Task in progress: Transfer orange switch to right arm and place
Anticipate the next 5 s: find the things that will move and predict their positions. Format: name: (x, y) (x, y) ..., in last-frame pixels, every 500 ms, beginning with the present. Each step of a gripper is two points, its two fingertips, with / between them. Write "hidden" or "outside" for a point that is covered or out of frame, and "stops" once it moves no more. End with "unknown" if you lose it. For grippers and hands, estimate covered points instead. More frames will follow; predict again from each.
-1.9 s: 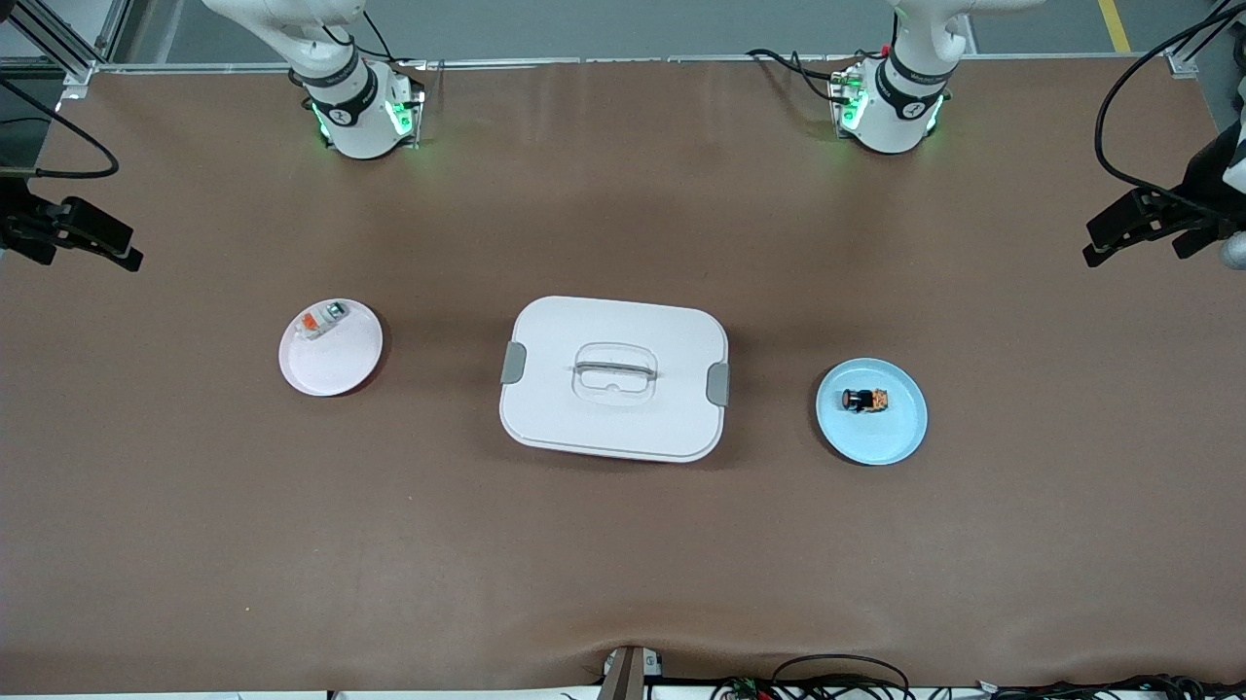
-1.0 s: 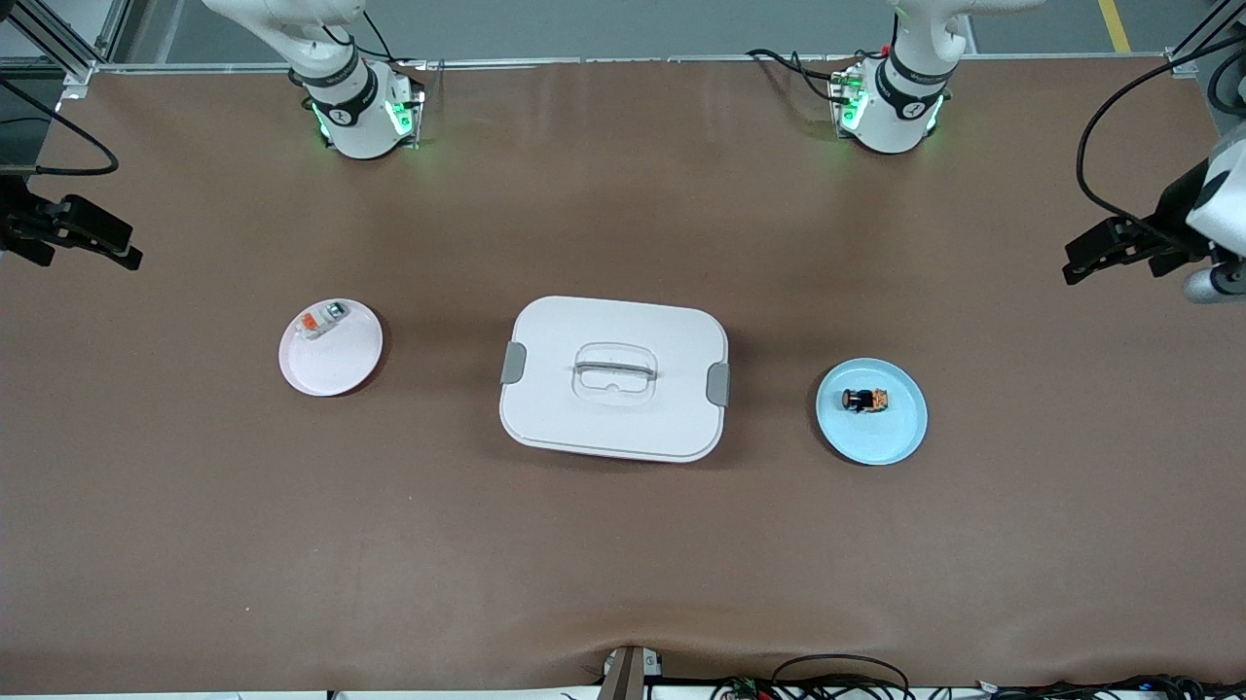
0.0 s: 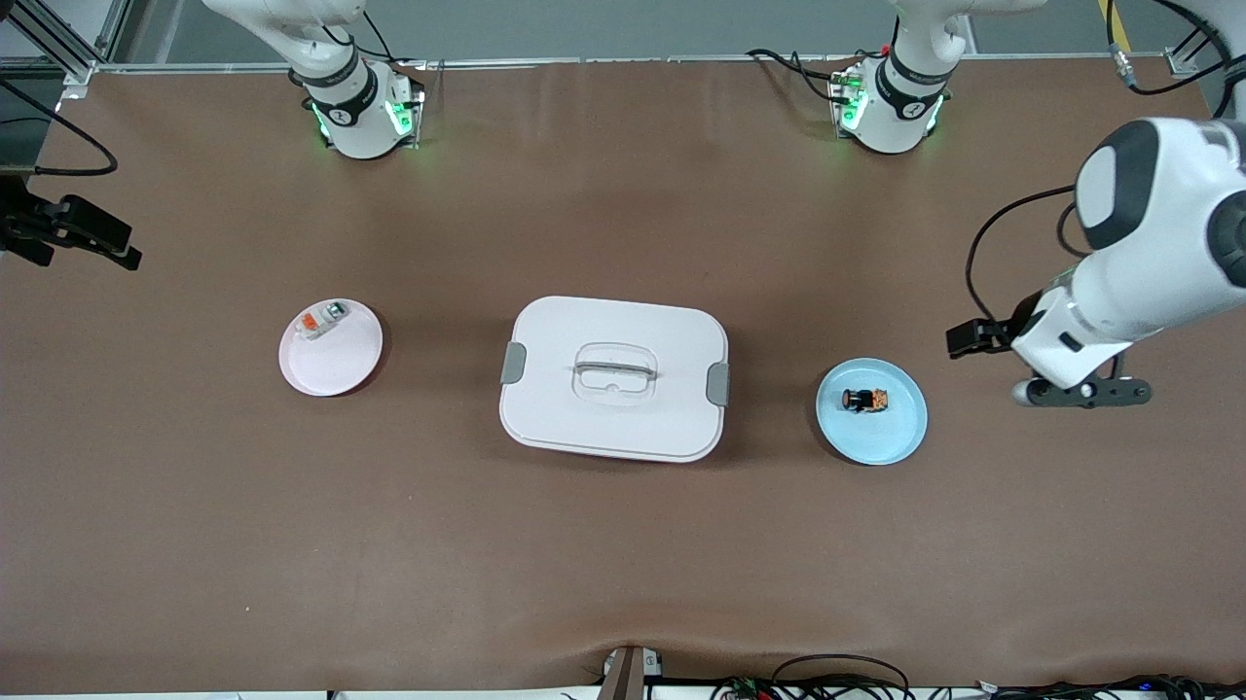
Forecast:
robot's left gripper: (955, 352)/(1022, 351) (906, 384)/(967, 384) (865, 387)/(922, 390) (853, 381)/(906, 383) (849, 376)/(901, 379) (843, 384)/(894, 390) (847, 385)/(897, 392) (843, 390)/(892, 398) (840, 394)/(889, 402) stops

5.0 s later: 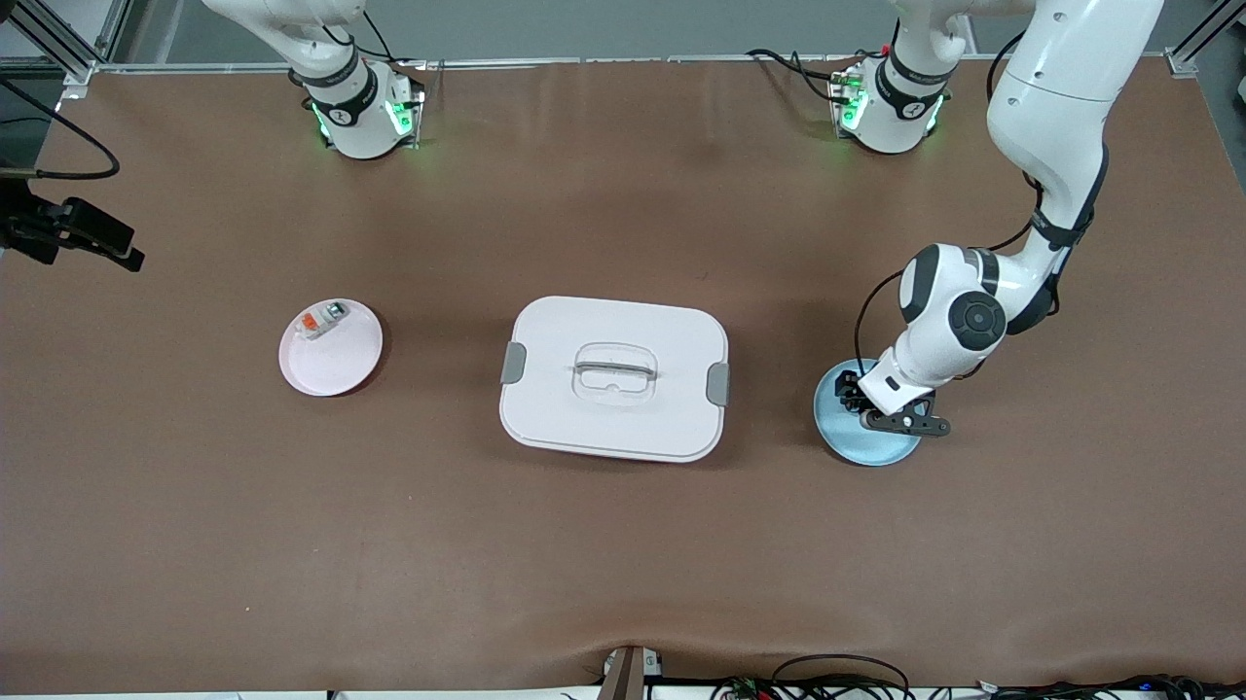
orange and black switch: (862, 401) (876, 392) (883, 369) (888, 344) (871, 325) (841, 309) (772, 292) (692, 274) (618, 254) (583, 246) (578, 247)
robot's left gripper: (846, 399)/(883, 404) (859, 395)/(899, 395) (875, 372)/(916, 363) (862, 351)/(898, 331) (842, 351)/(869, 320) (815, 346)/(834, 305) (773, 331)/(781, 282) (679, 318)/(678, 268) (605, 300)/(603, 249) (568, 290)/(566, 241) (568, 296)/(566, 248)
robot's right gripper: (57, 257)/(137, 264) (60, 257)/(139, 264) (60, 257)/(139, 264) (60, 260)/(138, 267) (73, 281)/(148, 289) (86, 292)/(160, 300) (86, 294)/(160, 303) (136, 299)/(197, 304) (235, 304)/(273, 303) (364, 282)/(402, 275) (419, 256)/(460, 240)

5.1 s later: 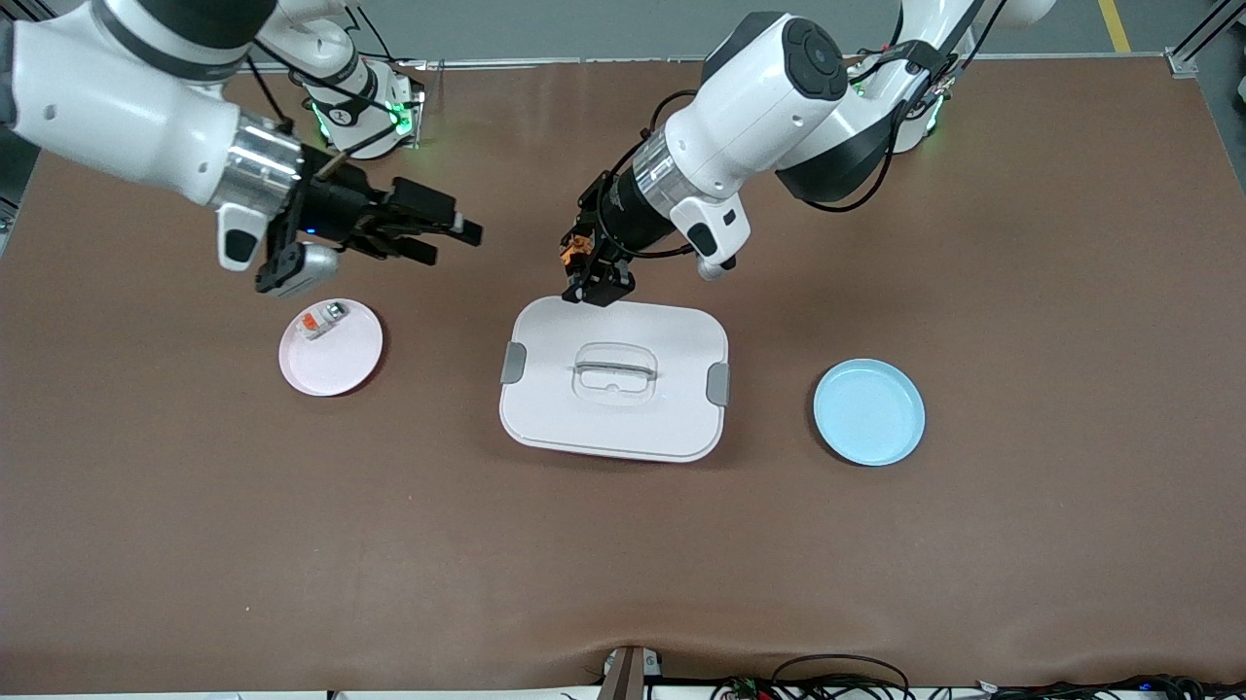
orange and black switch: (578, 247) (578, 247) (578, 247) (578, 247) (578, 247) (578, 247) (578, 247) (573, 254) (542, 282) (471, 293) (423, 305)
robot's left gripper: (568, 296)/(566, 248) (568, 297)/(566, 248) (568, 296)/(566, 248) (568, 296)/(566, 247) (566, 295)/(565, 246) (565, 294)/(564, 246) (565, 294)/(564, 245) (565, 294)/(564, 243) (580, 311)/(577, 247) (635, 349)/(632, 286) (693, 347)/(709, 294)
robot's right gripper: (438, 257)/(480, 238) (497, 260)/(542, 236) (527, 279)/(573, 260) (550, 283)/(597, 267) (554, 279)/(601, 264) (577, 274)/(599, 267) (579, 273)/(598, 267) (573, 275)/(593, 269) (538, 283)/(560, 275) (453, 296)/(475, 281) (404, 305)/(422, 287)

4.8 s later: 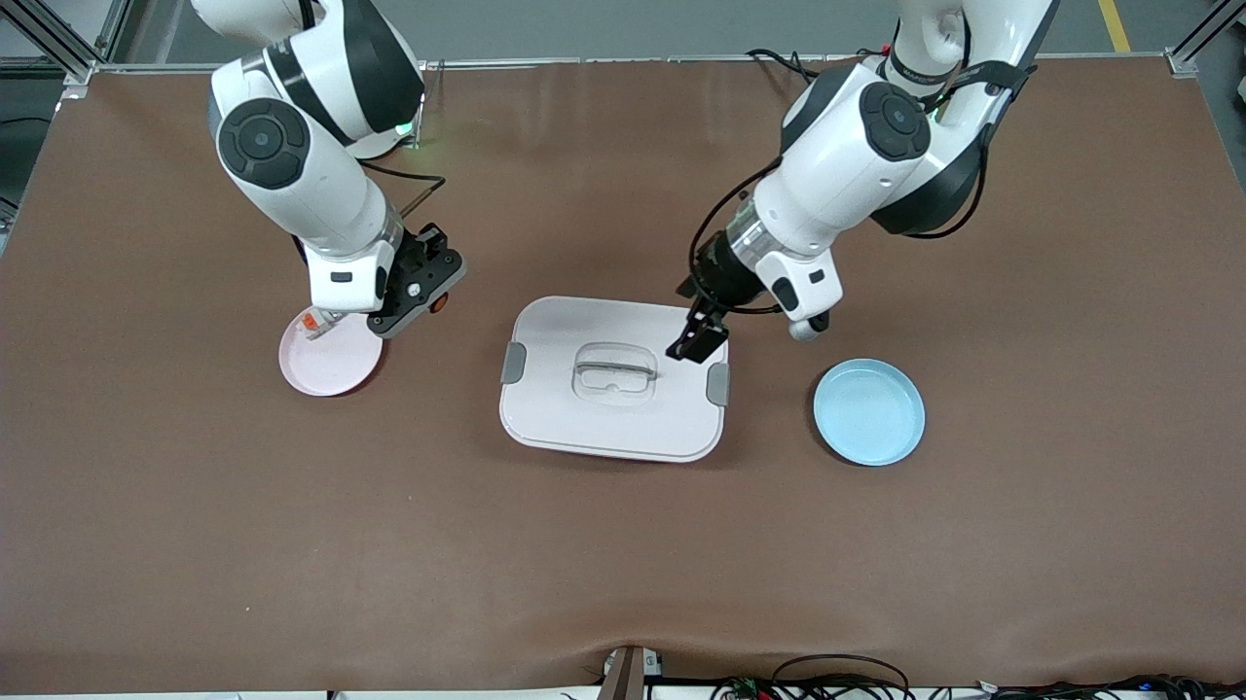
orange and black switch: (434, 299) (405, 315) (356, 313) (337, 318) (324, 325) (337, 340) (339, 346) stops
robot's left gripper: (670, 354)/(678, 297) (729, 342)/(752, 295) (791, 353)/(823, 315) (862, 347)/(911, 329) (944, 352)/(1004, 353) (1002, 359)/(1066, 358) (1033, 353)/(1101, 351) (1060, 344)/(1131, 341) (1046, 341)/(1117, 336) stops
robot's right gripper: (415, 301)/(434, 284) (387, 323)/(404, 305) (341, 325)/(354, 306) (325, 330)/(338, 313) (313, 336)/(324, 319) (331, 351)/(341, 335) (339, 360)/(348, 344) (335, 373)/(357, 330) (343, 367)/(365, 323) (343, 362)/(364, 316) (325, 344)/(356, 298)

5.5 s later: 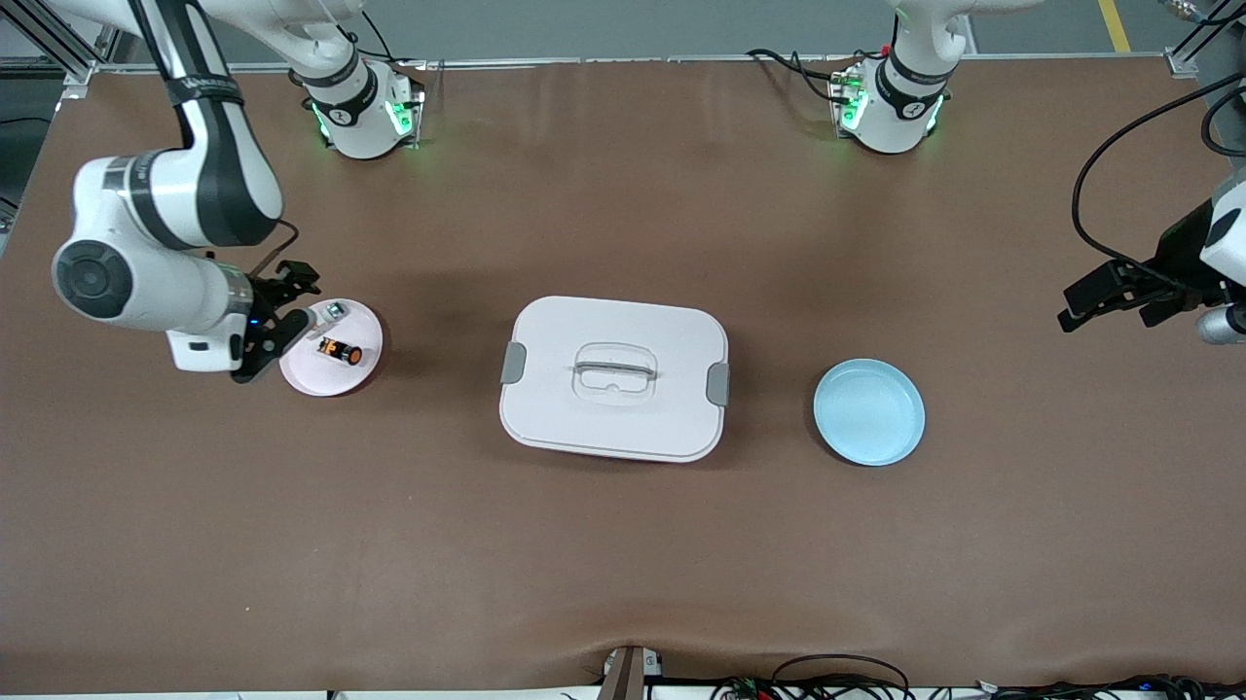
robot's left gripper: (1065, 326)/(1140, 321) (1084, 311)/(1167, 305) (1081, 310)/(1164, 304) (1077, 310)/(1158, 304) stops
robot's right gripper: (272, 331)/(314, 290) (215, 300)/(271, 269) (182, 278)/(247, 260) (146, 277)/(218, 270) (90, 277)/(162, 275) (95, 278)/(168, 274) (89, 270)/(162, 268) (73, 256)/(150, 252) (82, 246)/(160, 241) (62, 240)/(141, 233) (58, 239)/(138, 232)

